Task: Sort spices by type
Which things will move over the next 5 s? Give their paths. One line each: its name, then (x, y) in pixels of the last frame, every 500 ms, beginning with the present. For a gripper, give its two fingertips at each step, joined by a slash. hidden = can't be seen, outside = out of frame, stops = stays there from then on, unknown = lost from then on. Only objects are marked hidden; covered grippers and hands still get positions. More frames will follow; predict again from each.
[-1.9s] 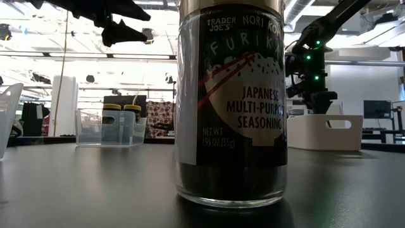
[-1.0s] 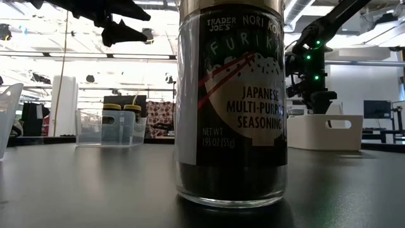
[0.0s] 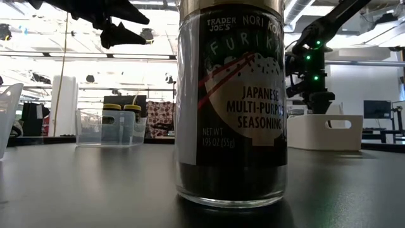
robot's right gripper: (317, 125)/(314, 122) (320, 125)/(315, 120) (316, 106)/(316, 102) (302, 100)/(303, 97) (296, 107)/(293, 102) (298, 110)/(295, 104) (304, 110)/(300, 103) (301, 99)/(299, 91) (320, 101)/(327, 93) (328, 109)/(350, 105) (326, 119)/(350, 116)

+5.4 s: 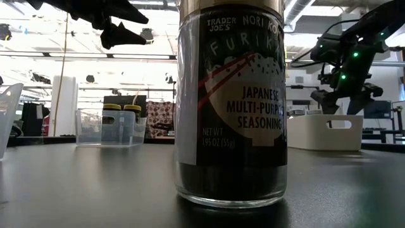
robot's right gripper: (324, 122)/(347, 118) (328, 122)/(351, 117) (323, 122)/(346, 119) (325, 121)/(349, 118) (336, 121)/(364, 119) (320, 119)/(346, 119) (319, 123)/(345, 122) (325, 123)/(352, 120) (334, 119)/(361, 115) (304, 63)/(324, 75) (277, 52)/(299, 71)

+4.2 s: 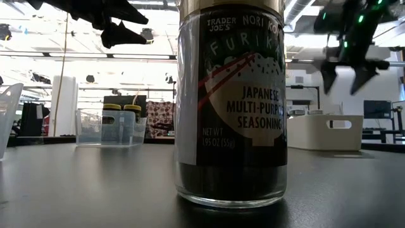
robot's left gripper: (146, 40)/(148, 24) (146, 40)/(148, 24) (146, 40)/(148, 24) (143, 46)/(145, 31) (139, 52)/(140, 39) (142, 43)/(146, 28) (175, 19)/outside (188, 32)/(232, 1) (202, 54)/(249, 26) (227, 57)/(271, 29) (224, 60)/(277, 27)
robot's right gripper: (325, 96)/(351, 96) (297, 55)/(317, 71) (270, 54)/(296, 72) (304, 68)/(344, 82) (327, 78)/(373, 92) (356, 83)/(387, 93) outside outside outside outside outside

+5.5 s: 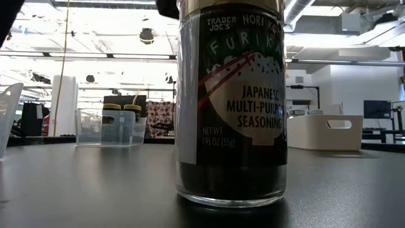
furikake seasoning jar: (232, 99) (237, 102) (230, 102) (219, 101) (202, 92) (187, 78) (185, 51) (186, 48) (191, 81) (194, 108) (194, 113)
robot's left gripper: (222, 56)/(292, 6) (213, 80)/(310, 1) (169, 99)/(260, 32) (159, 99)/(240, 43) (161, 91)/(219, 48) (155, 56)/(181, 20) (171, 11)/outside (183, 68)/(183, 62) (187, 104)/(189, 100) (190, 105)/(191, 102) (185, 117)/(188, 114)
robot's right gripper: outside outside outside outside outside outside outside (357, 98)/(387, 99) (340, 100)/(377, 102) (340, 100)/(377, 102) (333, 101)/(370, 103)

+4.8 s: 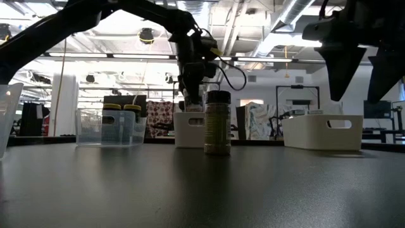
furikake seasoning jar: (194, 108) (196, 120) (196, 125) stops
robot's left gripper: (188, 108)/(191, 104) (190, 117)/(193, 115) (186, 122)/(189, 121) (188, 121)/(190, 121) (186, 121)/(190, 121) (185, 121)/(189, 121) (182, 108)/(186, 108) (180, 72)/(188, 66) (215, 23)/(222, 2) (183, 28)/outside (135, 59)/(121, 39)
robot's right gripper: (335, 101)/(372, 103) (333, 101)/(370, 103) (334, 102)/(371, 103) (334, 102)/(371, 103) (333, 101)/(370, 103) (333, 101)/(370, 103) (333, 101)/(370, 103) (335, 101)/(370, 103) (365, 96)/(381, 103) (333, 89)/(341, 111) (269, 98)/(292, 114)

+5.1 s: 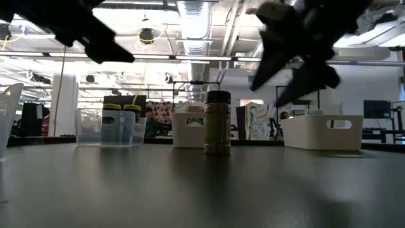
black-capped spice jar with green label: (218, 123) (218, 123) (207, 126) (187, 137) (185, 139) (185, 139) (185, 139) (185, 139) (193, 92) (201, 13) hidden
robot's left gripper: (131, 57)/(115, 38) (112, 63)/(86, 46) (108, 66)/(80, 50) (107, 66)/(79, 48) (105, 69)/(81, 45) (124, 75)/(114, 53) (169, 101)/(177, 94) (157, 142)/(166, 152) (163, 107)/(169, 105) outside outside
robot's right gripper: (254, 91)/(278, 108) (211, 80)/(235, 93) (199, 93)/(224, 99) (200, 94)/(226, 103) (234, 86)/(257, 89) (277, 102)/(298, 106) (325, 87)/(336, 95) (343, 76)/(348, 87) (330, 74)/(337, 86) (311, 43)/(317, 59) outside/(252, 31)

